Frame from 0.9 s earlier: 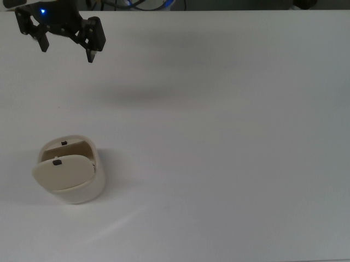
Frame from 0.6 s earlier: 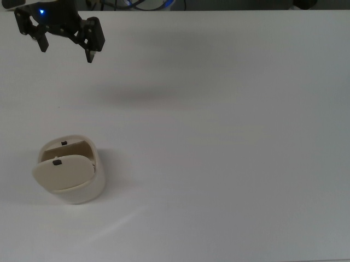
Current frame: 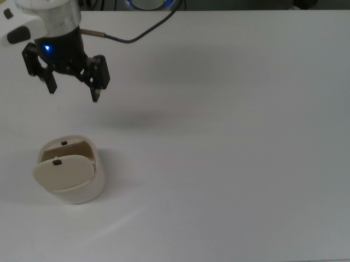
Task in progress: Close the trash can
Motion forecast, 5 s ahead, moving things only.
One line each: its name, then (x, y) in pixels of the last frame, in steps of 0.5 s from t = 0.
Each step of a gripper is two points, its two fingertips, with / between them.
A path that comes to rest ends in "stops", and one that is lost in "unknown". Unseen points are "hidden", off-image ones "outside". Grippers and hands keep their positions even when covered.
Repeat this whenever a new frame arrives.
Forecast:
beige trash can lid: (63, 172) (63, 172) (63, 172) (63, 172) (63, 172) (64, 165) (65, 163) stops
gripper: (56, 92)/(95, 99) (40, 121)/(76, 131) (42, 152)/(54, 156) (50, 166)/(50, 166) (55, 169)/(55, 169) (61, 161)/(61, 161) (67, 154)/(67, 154) (71, 152)/(71, 152) (71, 151)/(71, 151) (72, 151)/(73, 151) (67, 127)/(79, 131)

